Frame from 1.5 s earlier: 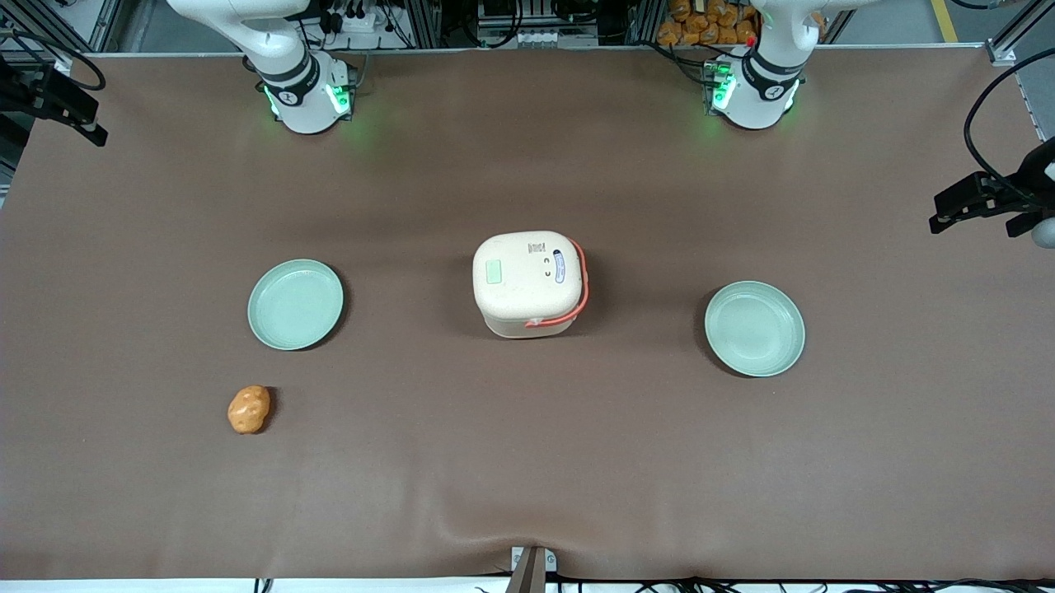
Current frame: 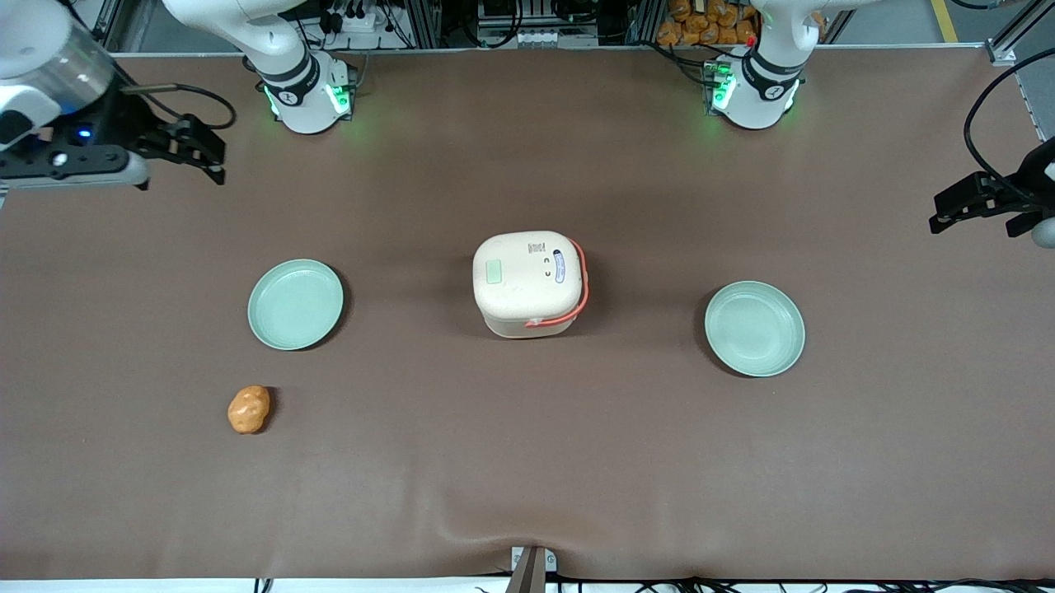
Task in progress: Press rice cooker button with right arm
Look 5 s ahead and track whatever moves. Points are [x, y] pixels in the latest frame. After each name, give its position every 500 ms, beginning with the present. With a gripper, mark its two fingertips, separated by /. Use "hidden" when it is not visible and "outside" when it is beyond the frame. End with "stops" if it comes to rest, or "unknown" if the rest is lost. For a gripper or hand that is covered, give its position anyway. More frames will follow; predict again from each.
gripper: [149, 184]/[219, 179] [207, 197]/[258, 195] [342, 223]/[356, 224] [412, 241]/[413, 241] [448, 256]/[448, 256] [466, 271]/[466, 271] [486, 273]/[487, 273] [493, 270]/[494, 270] stops

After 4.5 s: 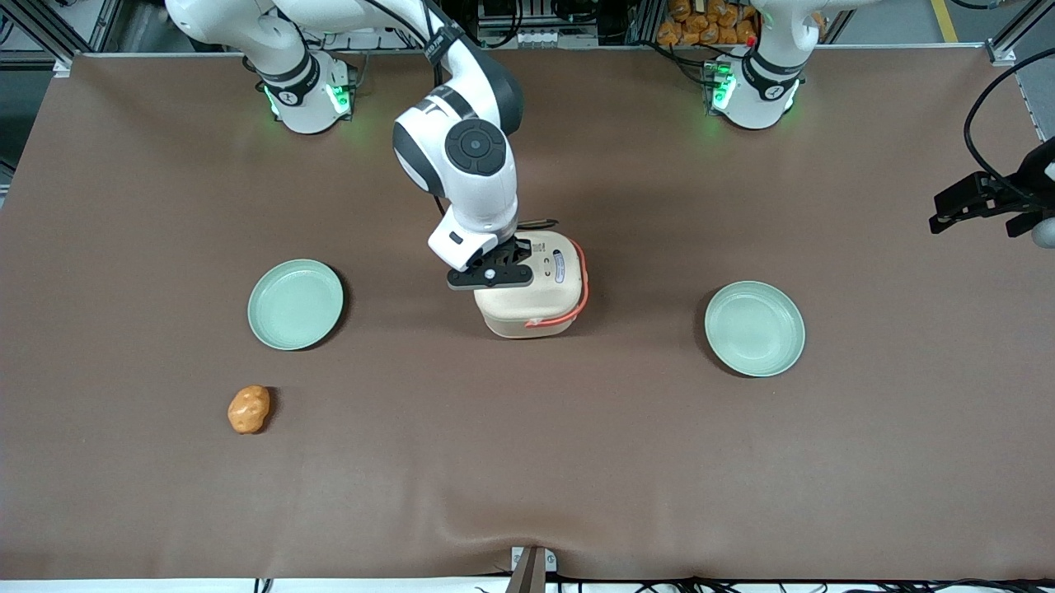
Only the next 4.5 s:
white rice cooker lid: [527, 273] [541, 264] [554, 255] [566, 247] stops
gripper: [495, 272]/[496, 272] [495, 273]/[496, 273] [484, 260]/[485, 260] [435, 250]/[436, 250] [340, 219]/[347, 220] [170, 177]/[227, 185] [59, 148]/[131, 156] [18, 144]/[91, 147] [46, 137]/[114, 137] [46, 137]/[115, 137]

